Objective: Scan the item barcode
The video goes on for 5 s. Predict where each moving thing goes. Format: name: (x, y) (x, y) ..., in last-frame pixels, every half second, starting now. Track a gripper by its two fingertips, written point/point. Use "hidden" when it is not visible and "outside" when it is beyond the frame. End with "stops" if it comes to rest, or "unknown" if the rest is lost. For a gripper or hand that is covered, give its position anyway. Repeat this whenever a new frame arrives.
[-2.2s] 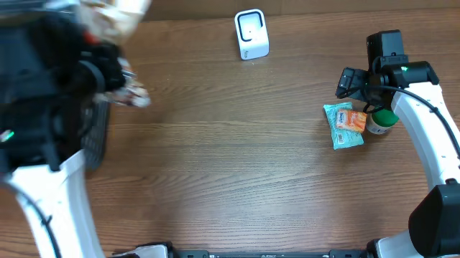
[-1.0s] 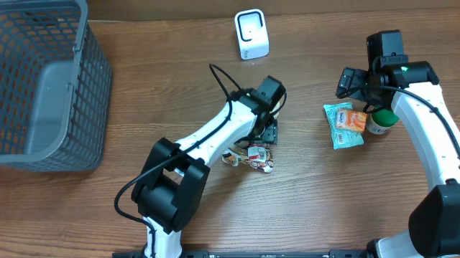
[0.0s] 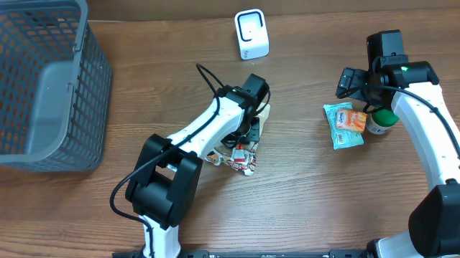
beige snack pouch: (240, 138) (239, 137) (242, 136) (249, 136) stops
red stick packet: (239, 143) (231, 138) (231, 137) (236, 139) (236, 135) stops
robot's left gripper: (241, 140)/(241, 140) (234, 130)/(234, 130) (225, 140)/(232, 141) (236, 140)/(246, 140) (236, 120)/(252, 120) (205, 104)/(239, 99) (168, 101)/(199, 89) (154, 101)/(187, 89) stops
robot's right gripper: (344, 88)/(381, 97) (344, 88)/(381, 97) (344, 88)/(381, 97) (344, 88)/(381, 97) (344, 88)/(381, 97) (344, 88)/(381, 97) (344, 88)/(381, 97) (344, 88)/(381, 97) (344, 88)/(381, 97) (342, 82)/(379, 92) (307, 101)/(322, 104)

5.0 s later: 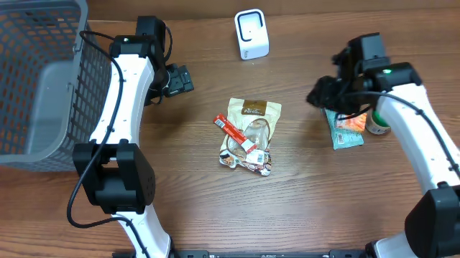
red stick packet: (235, 133) (235, 133) (235, 133) (236, 133) (238, 129) (241, 124) (243, 115) (244, 113) (245, 64) (246, 14) (263, 13)
robot's right gripper: (307, 101)/(322, 104) (251, 134)/(266, 129) (237, 139)/(250, 131) (241, 146)/(253, 139) (248, 145)/(248, 144) (252, 139)/(253, 139) (263, 134)/(263, 134) (264, 133)/(264, 133) (266, 93)/(266, 93) (266, 31)/(266, 31) (278, 25)/(278, 25)

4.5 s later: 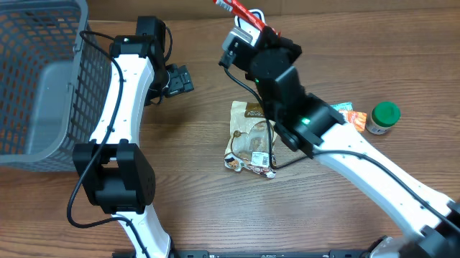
red stick packet: (246, 14) (263, 13) (261, 28) (261, 32) (268, 21) (267, 28) (266, 33) (269, 34) (269, 34) (265, 34) (266, 21)
robot's right gripper: (266, 31)/(266, 31) (278, 25)/(278, 25) (273, 39)/(273, 39) (275, 44)/(275, 44) (282, 31)/(282, 31) (279, 40)/(279, 40) (278, 43)/(278, 43) (280, 42)/(280, 42) (278, 41)/(278, 41) (276, 44)/(276, 44) (275, 34)/(275, 34)

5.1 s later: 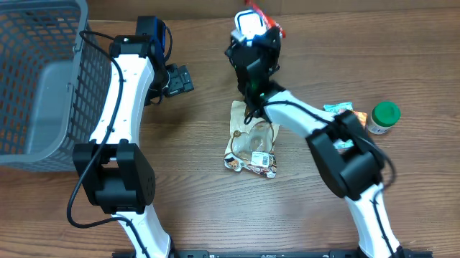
beige snack pouch: (252, 139) (252, 139) (252, 139) (252, 139) (242, 136) (237, 133) (238, 133) (240, 135) (243, 139) (246, 144) (247, 146)
red stick packet: (266, 17) (285, 42) (324, 113) (327, 129) stops
robot's right gripper: (277, 30)/(277, 30) (297, 68)/(297, 68) (326, 125)/(326, 125) (302, 132)/(324, 132) (272, 155)/(284, 157) (228, 171)/(239, 173) (239, 123)/(261, 122) (247, 127)/(270, 125) (258, 142)/(281, 139) (255, 137)/(280, 133) (255, 145)/(278, 138)

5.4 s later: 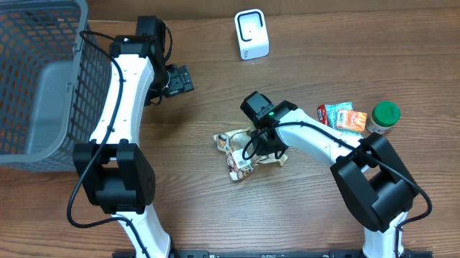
beige snack pouch: (249, 149) (247, 125) (243, 44) (243, 12) (251, 9) (248, 6) (247, 14) (243, 20) (254, 39) (264, 66) (273, 98)
robot's right gripper: (267, 149)/(273, 147) (266, 122)/(270, 121) (266, 51)/(271, 48) (255, 11)/(259, 7) (265, 10)/(269, 7) (256, 8)/(260, 5) (255, 20)/(258, 16) (251, 27)/(254, 24) (250, 31)/(253, 28) (266, 26)/(271, 22) (288, 99)/(293, 97)

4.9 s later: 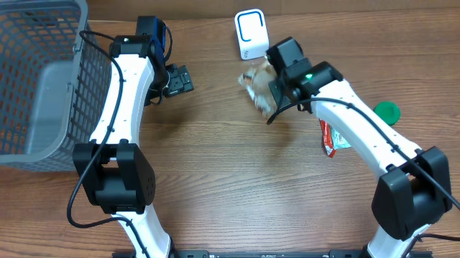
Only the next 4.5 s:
beige snack pouch: (272, 87) (278, 108) stops
robot's right gripper: (286, 89)/(291, 87) (291, 104)/(318, 99) (288, 107)/(321, 101) (288, 107)/(321, 101) (288, 107)/(321, 101) (290, 99)/(325, 92) (336, 87)/(386, 75) (415, 187)/outside (381, 175)/(433, 163) (369, 151)/(420, 134)

